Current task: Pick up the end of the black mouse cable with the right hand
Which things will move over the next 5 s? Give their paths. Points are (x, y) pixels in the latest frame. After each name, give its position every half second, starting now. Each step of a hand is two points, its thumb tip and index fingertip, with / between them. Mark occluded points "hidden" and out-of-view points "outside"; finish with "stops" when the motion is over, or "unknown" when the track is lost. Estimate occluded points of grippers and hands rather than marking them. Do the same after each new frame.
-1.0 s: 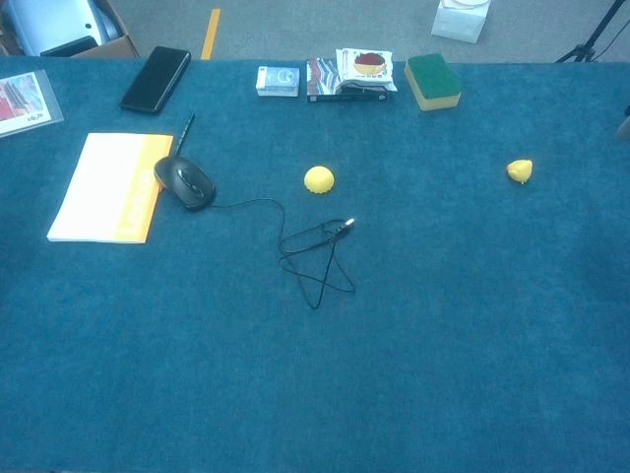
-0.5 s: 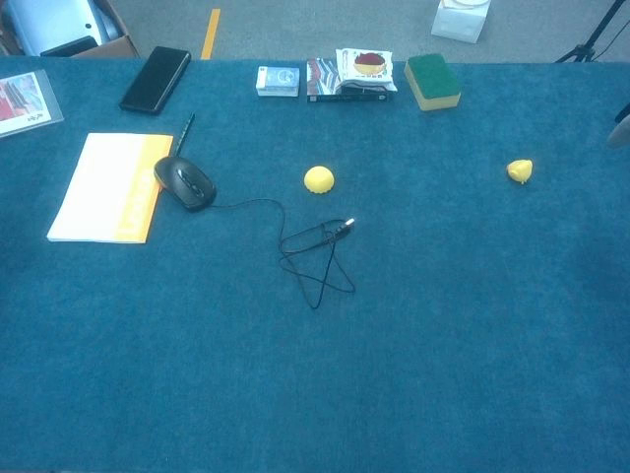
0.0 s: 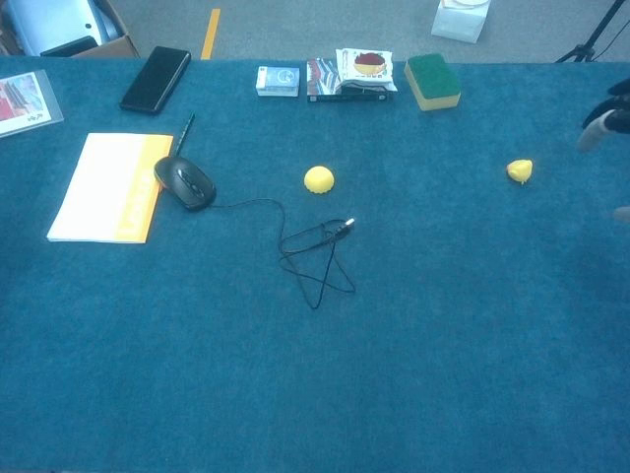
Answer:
five-fingered robot hand: (614, 214)/(580, 149) (532, 208)/(495, 160) (460, 215)/(436, 182) (409, 221)/(389, 195) (375, 225)/(354, 201) (353, 230)/(334, 207) (345, 228)/(331, 211) (345, 228)/(334, 215) (346, 230)/(346, 220) (346, 229)/(349, 220) (340, 217)/(347, 207)

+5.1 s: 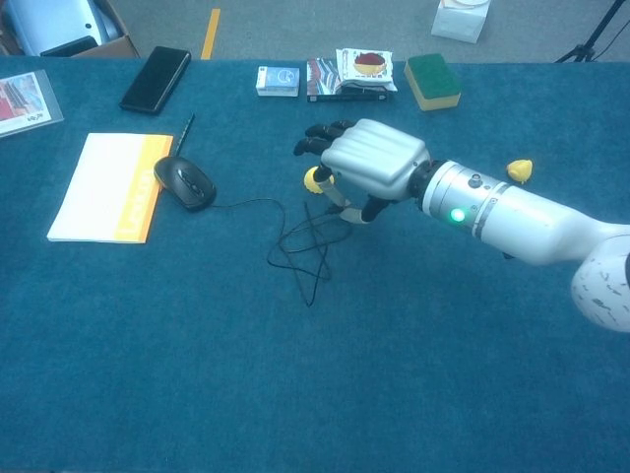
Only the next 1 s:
black mouse cable: (303, 239) (265, 231) (250, 216)
five-fingered robot hand: (340, 215)/(346, 205) (296, 214)/(304, 201) (301, 180)/(311, 163)

